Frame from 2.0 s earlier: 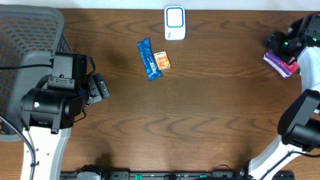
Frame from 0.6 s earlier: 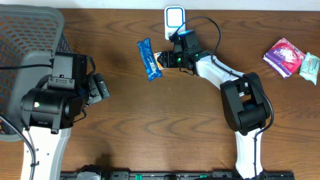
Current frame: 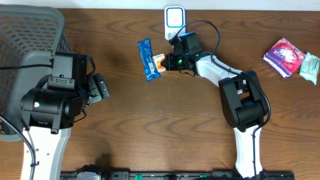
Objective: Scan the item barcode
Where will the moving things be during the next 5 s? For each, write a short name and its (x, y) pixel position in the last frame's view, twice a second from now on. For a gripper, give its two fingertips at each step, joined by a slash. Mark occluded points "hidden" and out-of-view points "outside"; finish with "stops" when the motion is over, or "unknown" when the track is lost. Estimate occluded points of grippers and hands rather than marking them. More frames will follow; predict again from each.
small orange packet: (161, 62) (167, 64) (165, 66) (174, 77) (178, 78) (178, 78) hidden hidden hidden hidden (181, 81)
robot's right gripper: (162, 65)/(163, 65) (170, 65)/(170, 65) (167, 67)/(167, 67) (179, 79)/(180, 80) (185, 74)/(196, 77) (162, 73)/(174, 69) (165, 79)/(174, 75) (169, 79)/(177, 76) (172, 78)/(180, 74) (173, 81)/(180, 78) (176, 80)/(176, 80)

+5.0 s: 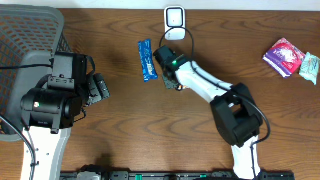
small orange packet: (182, 81) (169, 78) (163, 80) (163, 80) hidden hidden hidden (174, 80) (174, 80) (175, 78) (176, 77)
robot's right gripper: (177, 80)/(177, 80) (171, 75)/(171, 75) (186, 87)/(186, 88) (165, 70)/(172, 69) (153, 77)/(165, 74) (159, 78)/(165, 77) (166, 79)/(174, 78) (163, 78)/(171, 76) (165, 79)/(171, 78) (170, 80)/(170, 80) (173, 73)/(173, 73)

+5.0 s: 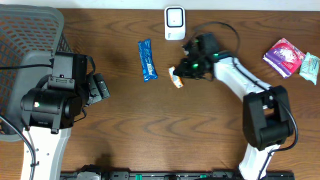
small orange packet: (176, 77) (185, 86) (189, 89) (187, 88) (184, 86) (181, 85) (179, 87) (178, 87) (178, 71) (189, 44) hidden
robot's right gripper: (174, 73)/(174, 73) (194, 87)/(194, 87) (198, 82)/(201, 86) (190, 88)/(197, 92) (191, 88)/(193, 89) (182, 80)/(182, 80) (182, 85)/(182, 85) (182, 85)/(182, 85) (176, 75)/(176, 75) (194, 26)/(194, 26) (185, 11)/(185, 11)

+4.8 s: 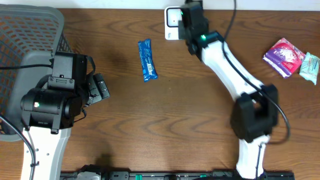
small orange packet: hidden hidden hidden hidden (301, 80) (300, 84) (299, 87) stops
blue Oreo pack: (147, 60) (147, 60) (147, 60) (147, 60) (147, 60) (147, 60) (147, 60) (147, 60) (147, 60) (147, 60) (160, 64)
robot's right gripper: (190, 21)/(190, 21) (184, 9)/(184, 9) (209, 6)/(209, 6) (295, 37)/(295, 37) (318, 60)/outside (299, 58)/(309, 62) (228, 35)/(244, 42) (156, 55)/(176, 56) (147, 70)/(163, 71) (148, 71)/(153, 71) (157, 76)/(157, 76)

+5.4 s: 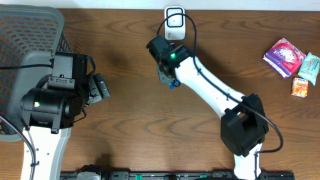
blue Oreo pack: (170, 67) (185, 75) (190, 82) (190, 82) (190, 82) (191, 82) (192, 82) (184, 78) (181, 77) (194, 80) (194, 81)
robot's right gripper: (174, 74)/(175, 74) (185, 89)/(186, 89) (168, 79)/(182, 76) (191, 62)/(206, 65) (179, 68)/(192, 67) (182, 77)/(194, 75) (190, 77)/(190, 77) (173, 73)/(173, 73) (177, 76)/(177, 76) (203, 68)/(210, 75) (195, 73)/(195, 73)

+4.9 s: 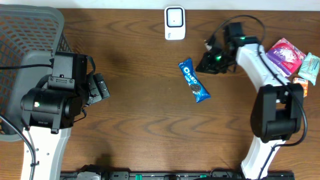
blue Oreo pack: (194, 80) (195, 81) (203, 85) (203, 86) (201, 87) (193, 79) (185, 72) (190, 84) (189, 85) (184, 86) (177, 42)
robot's right gripper: (197, 69)/(198, 70) (191, 80)/(191, 80) (195, 77)/(211, 78) (198, 78)/(213, 77) (196, 82)/(204, 81) (192, 83)/(192, 83) (183, 70)/(183, 70) (187, 78)/(196, 82) (182, 80)/(190, 82) (179, 83)/(179, 83) (171, 30)/(171, 30)

